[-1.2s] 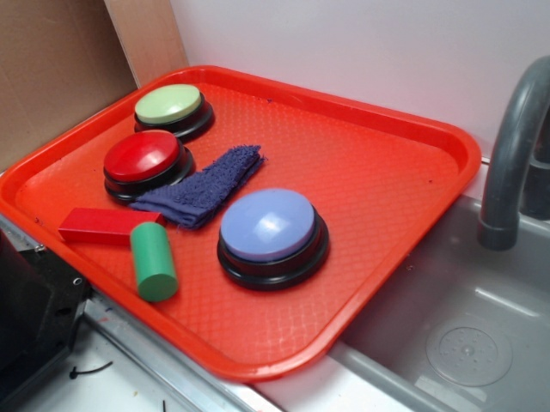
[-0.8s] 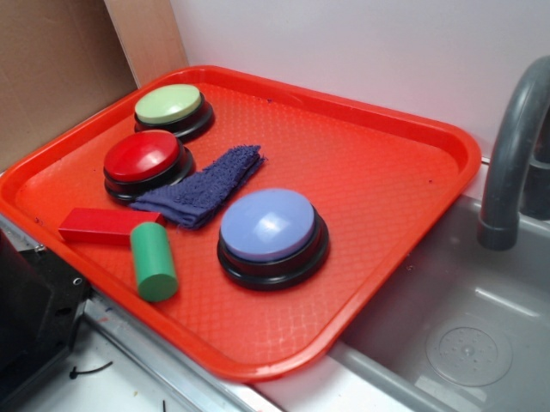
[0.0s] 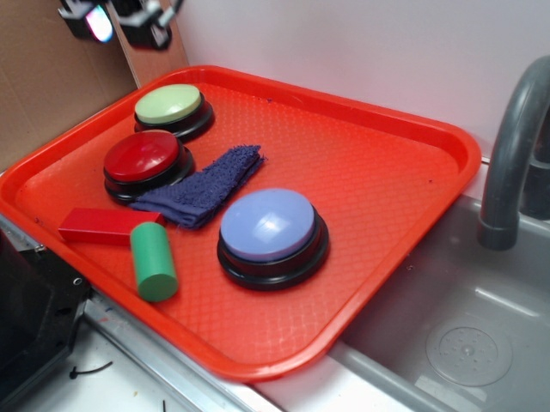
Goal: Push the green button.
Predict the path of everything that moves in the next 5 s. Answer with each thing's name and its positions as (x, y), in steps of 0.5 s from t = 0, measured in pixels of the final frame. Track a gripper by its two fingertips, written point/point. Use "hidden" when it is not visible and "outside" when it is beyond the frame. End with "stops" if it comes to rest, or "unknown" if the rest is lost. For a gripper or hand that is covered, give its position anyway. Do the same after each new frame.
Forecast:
robot's right gripper: (108, 36)/(155, 42) (134, 84)/(178, 95) (136, 101)/(179, 113) (125, 71)/(170, 81) (131, 94)/(174, 105) (141, 91)/(184, 102) (105, 43)/(152, 53) (94, 17)/(143, 25) outside outside outside

